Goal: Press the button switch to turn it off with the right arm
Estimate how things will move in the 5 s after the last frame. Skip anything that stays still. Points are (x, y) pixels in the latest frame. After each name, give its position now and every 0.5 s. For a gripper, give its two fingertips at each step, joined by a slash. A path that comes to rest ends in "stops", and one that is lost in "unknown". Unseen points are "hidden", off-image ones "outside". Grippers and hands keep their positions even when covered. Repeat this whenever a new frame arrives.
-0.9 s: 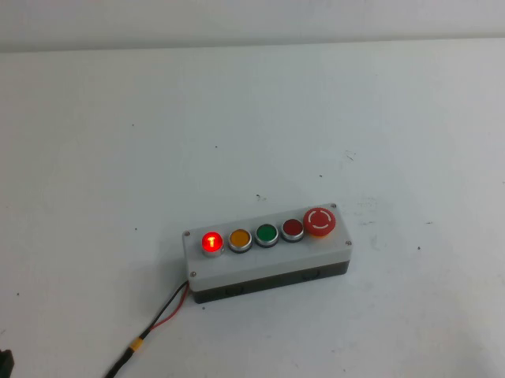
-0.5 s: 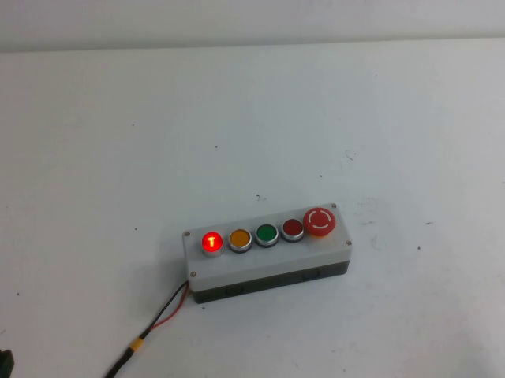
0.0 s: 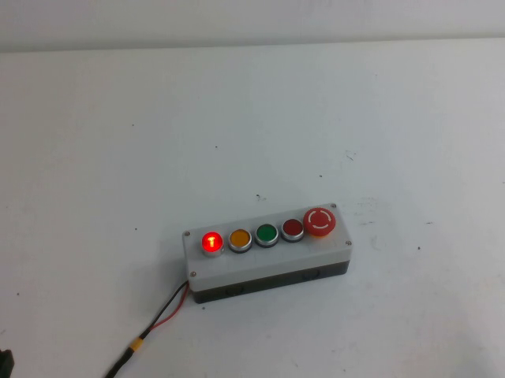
robot's right gripper: outside outside outside outside (446, 266)/(446, 266) (238, 243)/(238, 243) (207, 231)/(207, 231) (210, 230)/(210, 230) (212, 234)/(212, 234) (213, 241)/(213, 241) (233, 182)/(233, 182)

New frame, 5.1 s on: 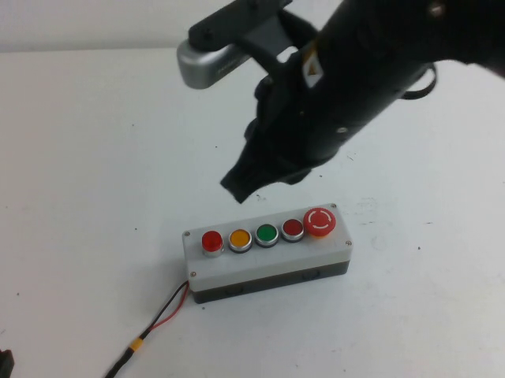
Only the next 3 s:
robot's right gripper: (255, 172)/(255, 172) (405, 241)/(405, 241) (448, 251)/(448, 251) outside outside outside outside

